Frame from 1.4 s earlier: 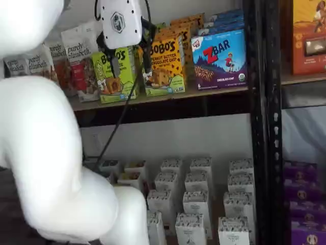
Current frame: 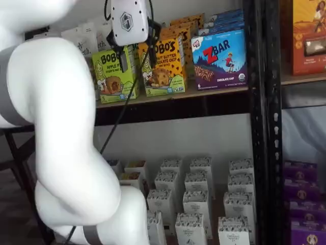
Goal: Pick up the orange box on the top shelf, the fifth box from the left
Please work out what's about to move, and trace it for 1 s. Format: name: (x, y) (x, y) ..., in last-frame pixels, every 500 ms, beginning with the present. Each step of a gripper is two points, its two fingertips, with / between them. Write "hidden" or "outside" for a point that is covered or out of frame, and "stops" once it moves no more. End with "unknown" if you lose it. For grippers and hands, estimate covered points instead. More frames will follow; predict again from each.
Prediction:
gripper: (127, 69)/(153, 65) (133, 60)/(158, 56) (136, 50)/(160, 46)

